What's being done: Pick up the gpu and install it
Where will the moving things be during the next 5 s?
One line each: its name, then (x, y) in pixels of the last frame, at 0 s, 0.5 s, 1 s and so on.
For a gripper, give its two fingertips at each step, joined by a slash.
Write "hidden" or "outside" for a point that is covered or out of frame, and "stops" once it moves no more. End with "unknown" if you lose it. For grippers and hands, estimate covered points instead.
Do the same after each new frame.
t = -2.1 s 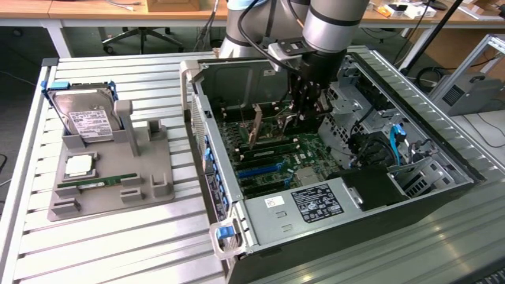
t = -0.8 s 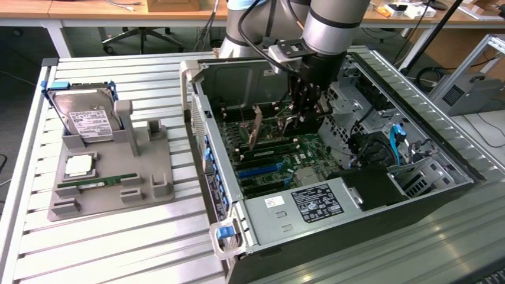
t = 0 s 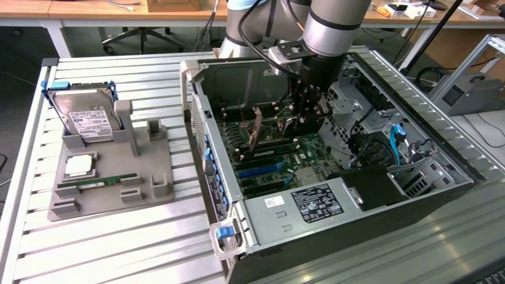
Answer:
graphics card with metal bracket: (287, 127) (287, 128) (287, 128) (287, 129) (287, 129) (289, 132) (290, 134) (290, 136) stops
gripper: (295, 119)/(299, 125) (295, 119)/(299, 125) (295, 120)/(299, 126) (295, 121)/(299, 127) (295, 122)/(299, 128) (296, 121)/(300, 127) (298, 126)/(302, 132) (298, 127)/(302, 134) (296, 128)/(300, 135) stops

